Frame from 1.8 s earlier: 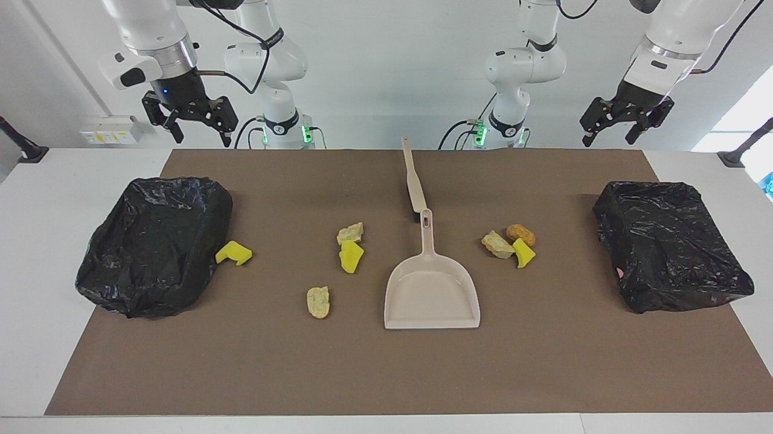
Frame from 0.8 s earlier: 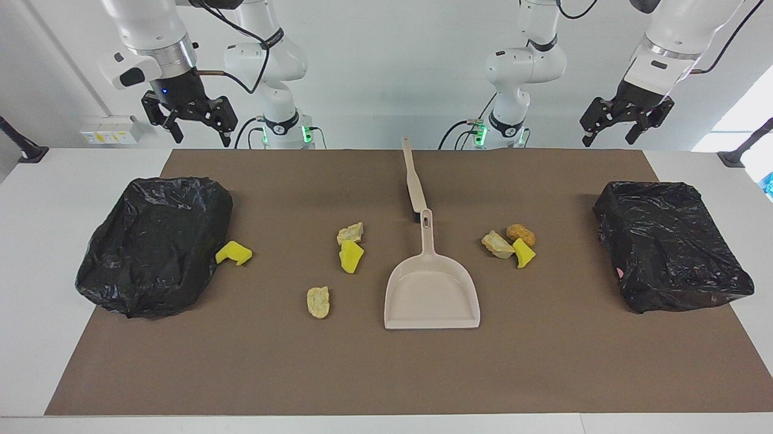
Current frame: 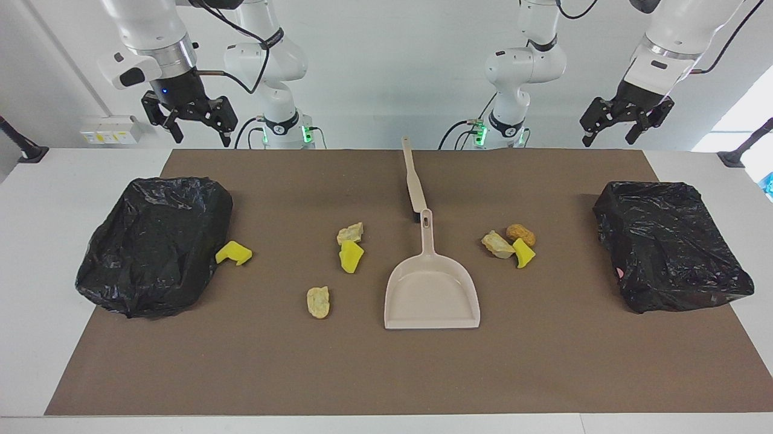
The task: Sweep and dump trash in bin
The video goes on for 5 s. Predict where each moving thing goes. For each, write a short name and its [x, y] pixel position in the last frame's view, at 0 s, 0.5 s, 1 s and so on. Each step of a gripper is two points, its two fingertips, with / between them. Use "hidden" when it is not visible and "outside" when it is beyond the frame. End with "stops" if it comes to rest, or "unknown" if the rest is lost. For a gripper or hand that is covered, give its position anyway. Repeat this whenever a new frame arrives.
robot's left gripper: [591, 143]/[631, 140] [591, 143]/[631, 140] [591, 143]/[631, 140] [579, 140]/[619, 138] [491, 137]/[529, 137] [422, 144]/[455, 144] [389, 151]/[417, 152] [386, 154]/[413, 156] [384, 157]/[411, 158] [400, 155]/[415, 156] [413, 155]/[421, 155]
robot's right gripper: [182, 140]/[226, 144] [182, 140]/[226, 144] [182, 140]/[226, 144] [181, 140]/[225, 144] [186, 141]/[230, 144] [193, 143]/[237, 145] [209, 159]/[252, 159] [222, 182]/[264, 181] [266, 202]/[307, 201] [316, 213]/[356, 211] [334, 225]/[372, 223]

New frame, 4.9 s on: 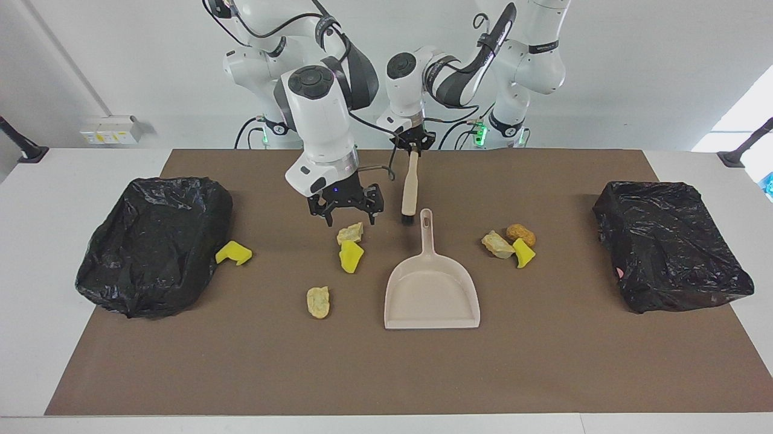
beige dustpan: [431, 287] [431, 287] [431, 287] [431, 287] [431, 287] [431, 287] [419, 284] [398, 282] [388, 270] [385, 252] [384, 239]
beige hand brush: [411, 187] [450, 188] [513, 201] [584, 229] [581, 237] [547, 233] [538, 231] [548, 232] [556, 232] stops
robot's left gripper: [410, 155]/[418, 155] [447, 152]/[456, 152] [502, 160]/[512, 160] [564, 190]/[574, 188] [564, 199]/[573, 197] [529, 195]/[538, 194] [514, 193]/[523, 192] [528, 196]/[537, 194] [540, 193]/[549, 191] stops
robot's right gripper: [332, 224]/[371, 222] [341, 229]/[380, 227] [382, 229]/[419, 227] [412, 236]/[446, 235] [416, 239]/[437, 238] [421, 238]/[432, 238] [419, 233]/[431, 233] [376, 228]/[388, 226] [340, 234]/[349, 227] [335, 228]/[341, 219] [335, 232]/[336, 222]

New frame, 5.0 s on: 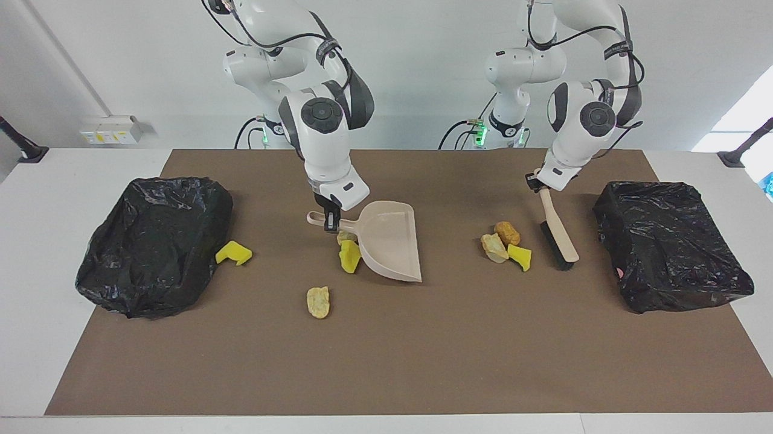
beige dustpan: [384, 239] [394, 237] [396, 237] [397, 236] [397, 236] [397, 236] [397, 237] [392, 240] [377, 242] [315, 244] [241, 235]
beige hand brush: [556, 230] [546, 229] [512, 225] [475, 217] [447, 210] [464, 212] [505, 218] [475, 195] [439, 188] [427, 190] [423, 190]
brown nugget: [507, 233] [502, 232] [485, 230] [458, 228] [421, 222] [405, 217] [406, 216] [405, 221] [392, 219] [336, 218] [267, 210]
beige chunk: [494, 247] [490, 246] [474, 243] [451, 244] [410, 241] [391, 236] [401, 237] [398, 240] [383, 240] [320, 241] [246, 231]
yellow sponge piece: [519, 256] [514, 255] [494, 253] [469, 250] [428, 244] [410, 242] [420, 244] [416, 248] [404, 249] [341, 251] [265, 242]
robot's left gripper: [537, 191]/[546, 190] [534, 191]/[543, 190] [503, 191]/[512, 190] [459, 185]/[468, 185] [425, 173]/[433, 173] [448, 178]/[457, 177] [481, 179]/[490, 177] [463, 157]/[472, 157] [428, 157]/[436, 156] [412, 162]/[420, 161] [409, 163]/[418, 162]
robot's right gripper: [335, 232]/[336, 222] [350, 236]/[350, 227] [349, 236]/[349, 227] [349, 235]/[349, 226] [349, 235]/[349, 226] [349, 235]/[350, 225] [349, 235]/[350, 225] [343, 234]/[344, 225] [322, 240]/[324, 230] [259, 240]/[262, 229] [164, 227]/[170, 216]

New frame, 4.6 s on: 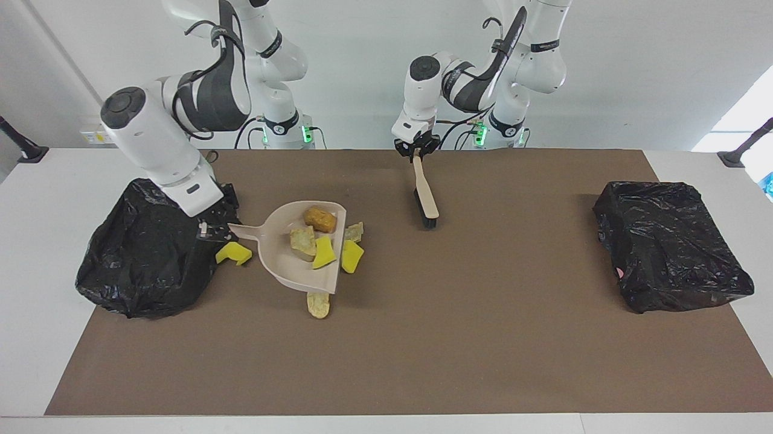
beige dustpan: [298, 245] [221, 231] [143, 217] [123, 210] [107, 202] [107, 198] [148, 220] [210, 244] [274, 269] [343, 283] [394, 290]
brown nugget: [320, 218] [247, 207] [175, 196] [181, 196] [187, 197] stops
beige chunk: [303, 241] [226, 227] [148, 214] [152, 212] [156, 212] [151, 217] hidden [149, 217] stops
yellow sponge piece: [324, 252] [244, 239] [165, 226] [156, 230] [150, 235] [149, 239] hidden [149, 239] stops
robot's left gripper: [410, 162]/[418, 161] [407, 163]/[419, 162] [410, 171]/[437, 166] [463, 195]/[491, 187] [516, 198]/[544, 192] [548, 179]/[580, 178] [565, 161]/[600, 161] [577, 133]/[616, 134] [580, 133]/[618, 134] stops
robot's right gripper: [234, 239]/[238, 228] [138, 222]/[145, 211] [70, 197]/[78, 187] [34, 177]/[42, 167] [33, 168]/[42, 158] [30, 156]/[42, 147] [78, 177]/[90, 169] [150, 195]/[164, 188] [245, 209]/[258, 205] [325, 225]/[338, 222] [381, 232]/[393, 231]

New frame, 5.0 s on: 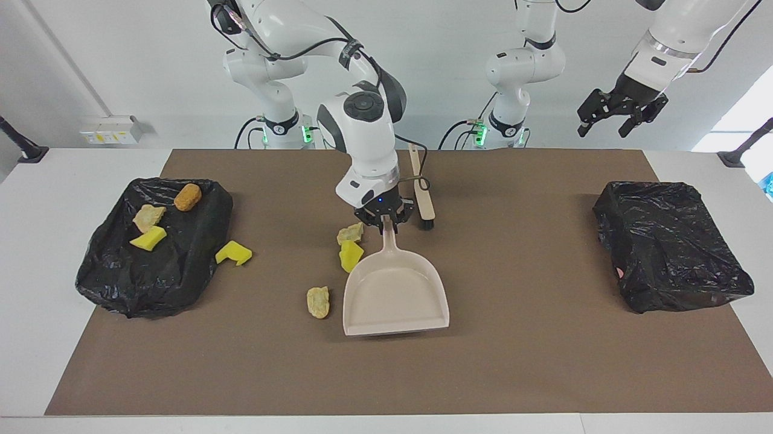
beige dustpan: [394, 289] [415, 302] stops
beige hand brush: [422, 189] [422, 189] [422, 189] [422, 189] [422, 189] [422, 189] [422, 189] [419, 190] [406, 189] [369, 188] [315, 207]
robot's left gripper: [586, 133]/[624, 133] [576, 134]/[616, 135] [578, 135]/[617, 135] [578, 136]/[617, 136] [578, 156]/[617, 156] [571, 183]/[609, 181] [547, 213]/[583, 210] [472, 229]/[508, 230] [419, 234]/[454, 236] [409, 244]/[444, 246] [395, 245]/[428, 247]
robot's right gripper: [381, 232]/[392, 230] [405, 249]/[417, 248] [395, 247]/[430, 245] [393, 224]/[428, 222] [398, 184]/[431, 182] [406, 170]/[435, 167] [408, 169]/[430, 166] [408, 168]/[423, 167] [401, 164]/[409, 163] [365, 157]/[373, 157] [319, 172]/[328, 174]

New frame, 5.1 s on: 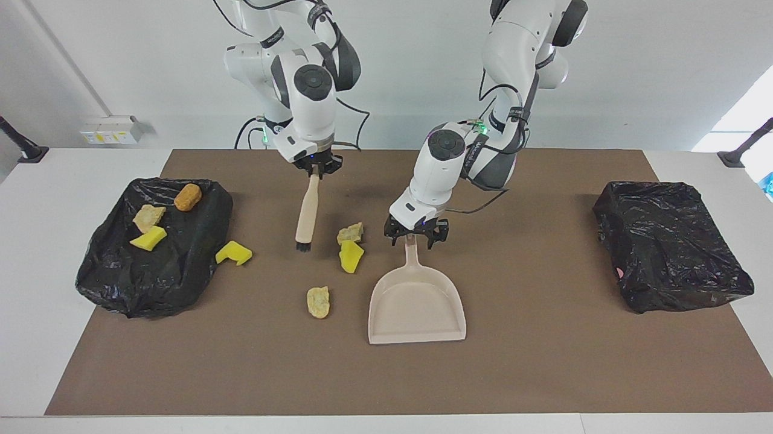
beige dustpan: [415, 303] [414, 302] [436, 306] [455, 293] [453, 265] [449, 250] [444, 244] stops
beige hand brush: [308, 210] [244, 235] [237, 249] [293, 252] [331, 243] [309, 256] [294, 278] [323, 273] [374, 251] [417, 229] [388, 222]
yellow sponge piece: [234, 252] [234, 252] [237, 254] [292, 257] [335, 255] [322, 267] [316, 271] [336, 256] [382, 234] [397, 215] [396, 215]
yellow sponge piece: [350, 256] [350, 256] [350, 256] [350, 256] [367, 256] [371, 256] [371, 256] [373, 255] [406, 240] [437, 224] [436, 223]
pale oval chunk: [318, 301] [318, 301] [318, 301] [318, 301] [323, 300] [326, 302] [326, 303] [349, 289] [392, 263] [441, 247] [438, 246]
robot's left gripper: [395, 245]/[428, 247] [408, 246]/[419, 246] [438, 249]/[449, 251] [479, 238]/[490, 243] [506, 227]/[513, 237] [501, 219]/[507, 228] [494, 217]/[499, 226] stops
robot's right gripper: [310, 176]/[319, 177] [244, 201]/[254, 203] [232, 210]/[242, 212] [284, 221]/[292, 221] [327, 210]/[336, 208] [299, 219]/[309, 218] [274, 249]/[284, 247] [308, 241]/[316, 239] [360, 220]/[368, 218] [404, 199]/[413, 197] [379, 188]/[388, 187]

